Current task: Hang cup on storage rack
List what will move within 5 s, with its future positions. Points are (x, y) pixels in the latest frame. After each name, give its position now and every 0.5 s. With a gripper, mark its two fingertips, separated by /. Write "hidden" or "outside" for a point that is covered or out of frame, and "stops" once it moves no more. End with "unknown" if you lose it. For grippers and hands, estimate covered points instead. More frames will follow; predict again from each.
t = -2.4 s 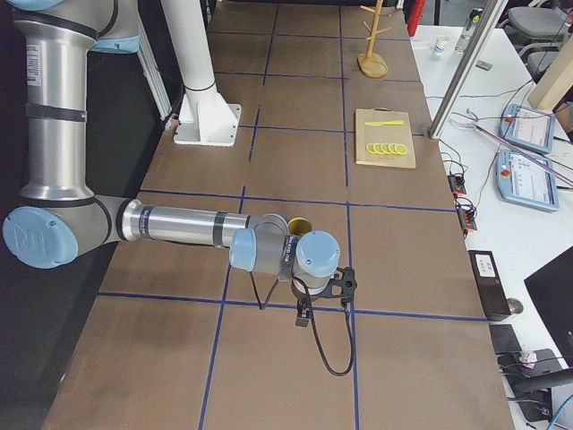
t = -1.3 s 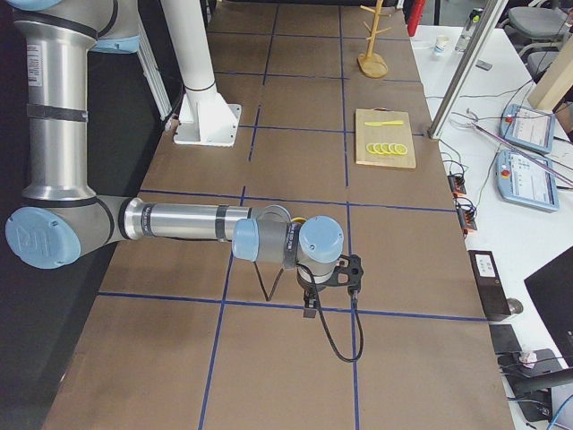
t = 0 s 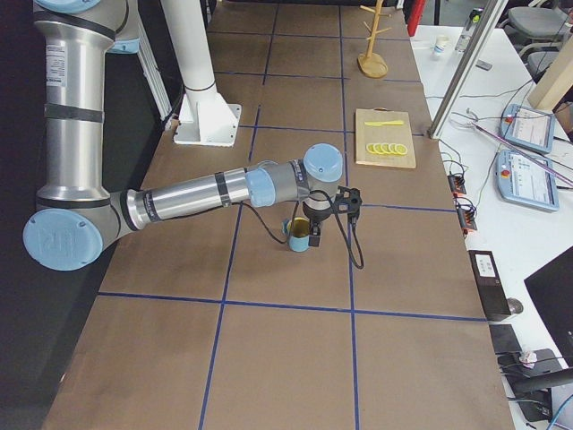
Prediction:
blue cup with yellow interior: (299, 235) (299, 235) (299, 235) (299, 235) (300, 235) (303, 228) (316, 198) (323, 146) (313, 119) stops
robot's right gripper: (317, 215)/(314, 243) (304, 223)/(301, 249) (300, 228)/(297, 253) (302, 229)/(300, 253) (300, 232)/(298, 252) (301, 239)/(301, 240) (316, 202)/(316, 203) (319, 148)/(319, 148) (309, 118)/(309, 119) (302, 116)/(301, 117) (303, 118)/(303, 119)

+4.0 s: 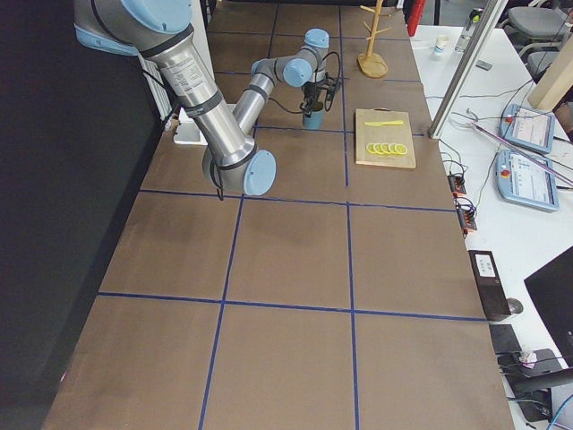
robot's left gripper: outside outside outside outside outside outside (317, 22)/(308, 27) (315, 54)/(301, 59) (318, 81)/(303, 83) (311, 95)/(295, 96) (304, 103)/(288, 104)
robot's right gripper: (308, 117)/(308, 118) (301, 117)/(301, 117) (304, 118)/(303, 119) (306, 114)/(302, 119) (312, 99)/(303, 111) (329, 91)/(318, 105) (346, 109)/(335, 125) (357, 139)/(350, 158) (361, 161)/(356, 181) (362, 164)/(357, 185) (362, 165)/(357, 186)

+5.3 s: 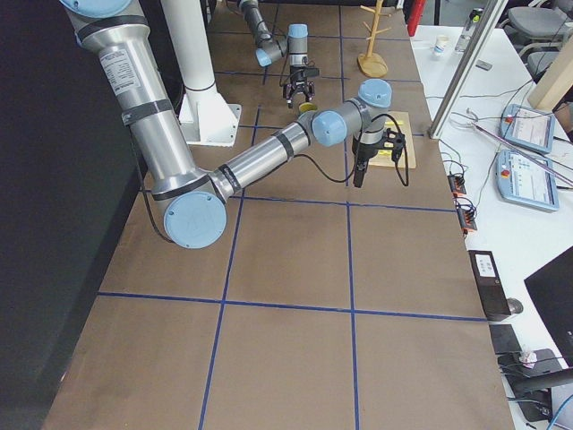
blue cup with yellow interior: (308, 117) (309, 116) (311, 115) (327, 98) (343, 81) (362, 63) (377, 47) (385, 34) (392, 22) (395, 13) (397, 8)
robot's left gripper: (306, 107)/(290, 109) (307, 109)/(292, 112) (302, 112)/(297, 113) (308, 103)/(305, 103) (330, 83)/(328, 84) (350, 67)/(350, 67) (367, 56)/(368, 55) (376, 42)/(379, 39) (382, 23)/(385, 19) (388, 11)/(390, 7) (391, 11)/(393, 7)
robot's right gripper: (362, 165)/(358, 186) (363, 165)/(358, 186) (364, 165)/(359, 186) (367, 169)/(362, 190) (361, 200)/(361, 225) (344, 230)/(351, 258) (342, 223)/(351, 251) (342, 221)/(350, 249) stops

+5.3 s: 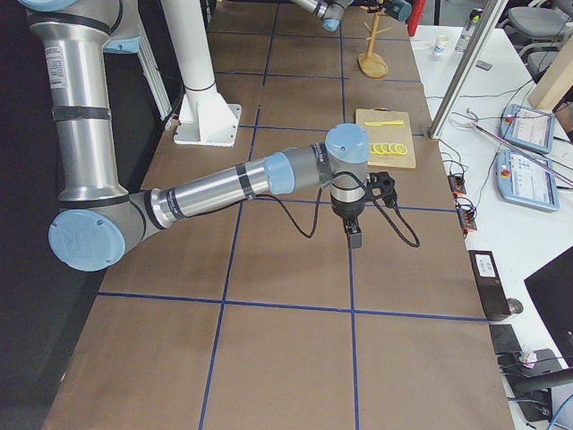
blue cup with yellow interior: (397, 9) (399, 9) (401, 9) (401, 10) (400, 12) (399, 14) (397, 15) (394, 15) (391, 15) (387, 17) (384, 19)
robot's left gripper: (391, 12)/(394, 7) (393, 11)/(395, 7) (395, 11)/(398, 6) (395, 14)/(398, 9) (395, 15)/(397, 11) (394, 16)/(397, 12) (392, 18)/(395, 14) (390, 19)/(393, 14) (385, 18)/(388, 13) (383, 20)/(385, 15) (379, 23)/(382, 19)

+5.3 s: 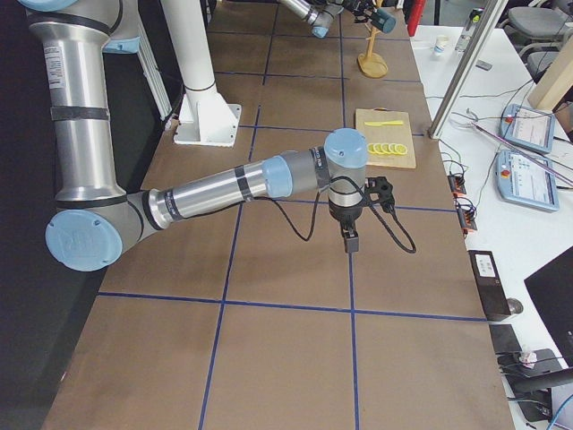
robot's left gripper: (377, 23)/(379, 19) (375, 23)/(378, 19) (375, 24)/(378, 20) (375, 24)/(378, 20) (375, 24)/(378, 19) (371, 26)/(381, 8) (368, 19)/(379, 0) (360, 6)/outside outside outside outside
robot's right gripper: (342, 222)/(349, 250) (342, 222)/(349, 250) (342, 222)/(350, 250) (343, 221)/(350, 249) (343, 221)/(351, 249) (344, 220)/(352, 248) (344, 220)/(352, 248) (342, 223)/(350, 251) (340, 228)/(346, 257) (338, 238)/(343, 267) (337, 243)/(341, 272)

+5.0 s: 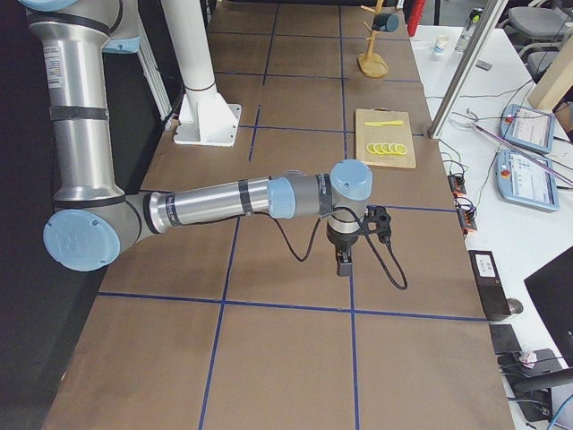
robot's left gripper: outside outside outside outside stops
robot's right gripper: (337, 243)/(341, 272) (336, 244)/(341, 273) (337, 243)/(341, 273) (334, 243)/(337, 272) (326, 258)/(326, 290) (316, 284)/(315, 318) (313, 294)/(312, 328) stops

